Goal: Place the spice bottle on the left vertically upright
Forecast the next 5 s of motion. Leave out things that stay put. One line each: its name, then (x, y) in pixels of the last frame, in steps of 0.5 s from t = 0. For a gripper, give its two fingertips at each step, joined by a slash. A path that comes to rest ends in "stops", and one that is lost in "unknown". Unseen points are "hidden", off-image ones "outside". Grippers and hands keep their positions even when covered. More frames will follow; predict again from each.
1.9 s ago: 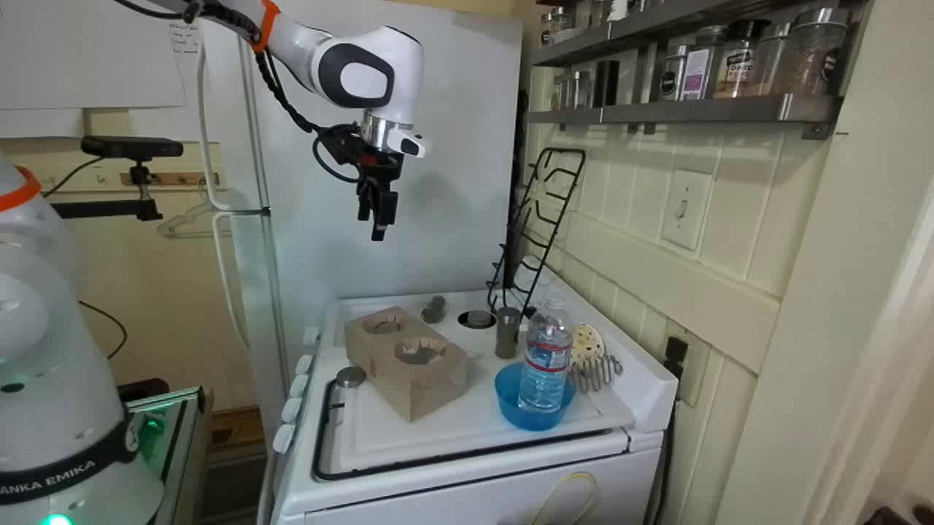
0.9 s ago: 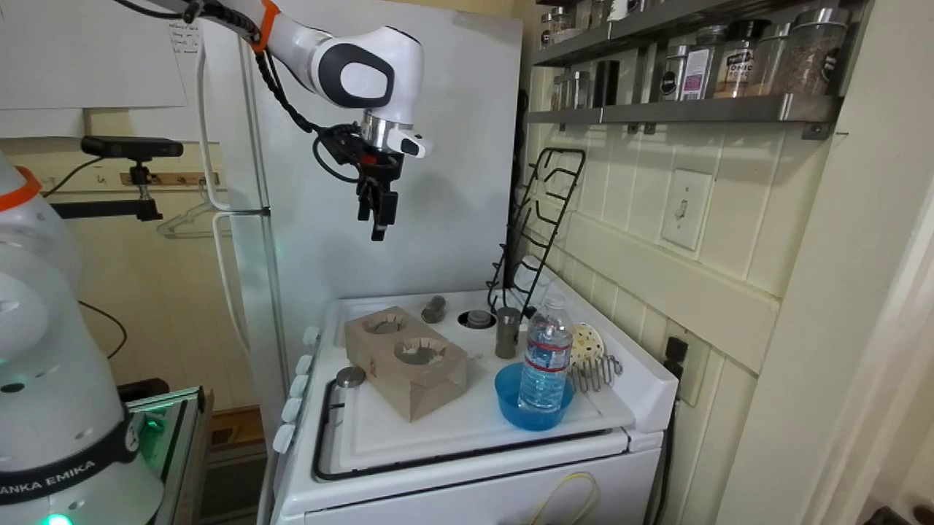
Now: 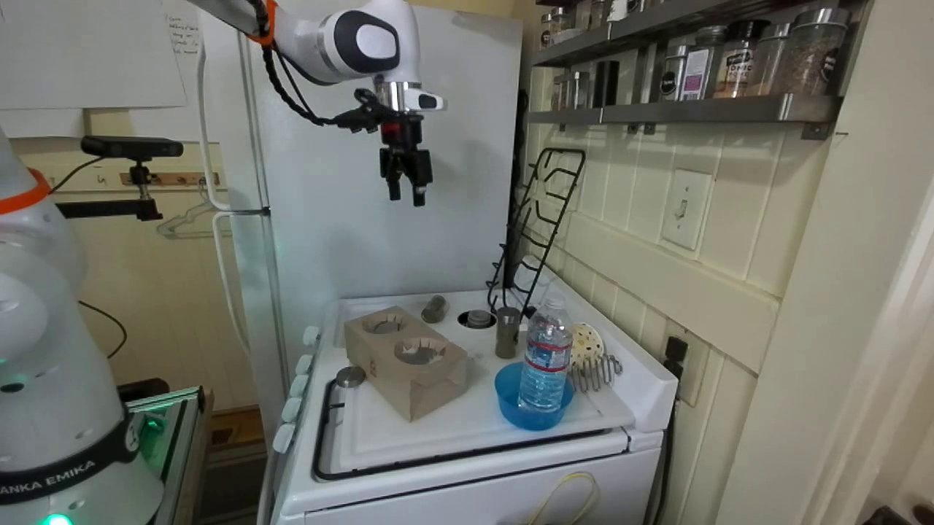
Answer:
gripper: (421, 205)/(398, 201) (446, 178)/(423, 188) (453, 210)/(428, 218) (460, 215)/(433, 223) (498, 258)/(467, 269) (499, 279)/(469, 290) (500, 279)/(469, 290) (487, 270)/(458, 280) (467, 282)/(438, 284) (468, 303)/(437, 301) (460, 288)/(429, 289)

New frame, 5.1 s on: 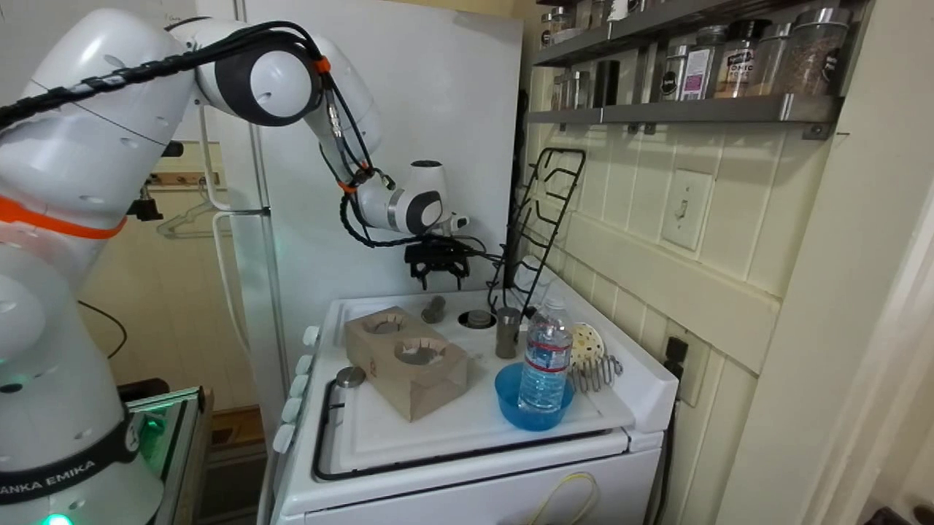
small spice bottle with metal lid: (433, 309) (433, 309) (433, 309) (441, 299) (451, 282) (449, 273) (446, 280) (447, 287) hidden hidden hidden
gripper: (459, 288)/(427, 289) (454, 307)/(423, 306) (453, 312)/(426, 312) (448, 307)/(432, 308) (466, 273)/(450, 275) (462, 269)/(446, 271) (456, 274)/(440, 275) (455, 287)/(439, 289) (450, 281)/(434, 284) (447, 268)/(432, 271) (447, 272)/(431, 274)

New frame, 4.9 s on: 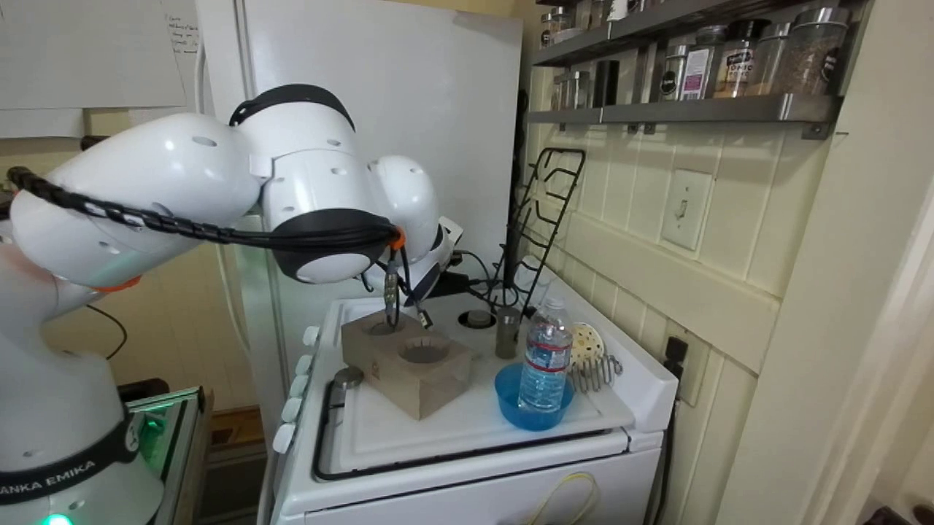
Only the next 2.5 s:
gripper: (445, 267)/(429, 270) (452, 278)/(436, 279) (449, 283)/(433, 284) (445, 283)/(424, 283) (450, 277)/(419, 277) (461, 257)/(429, 257)

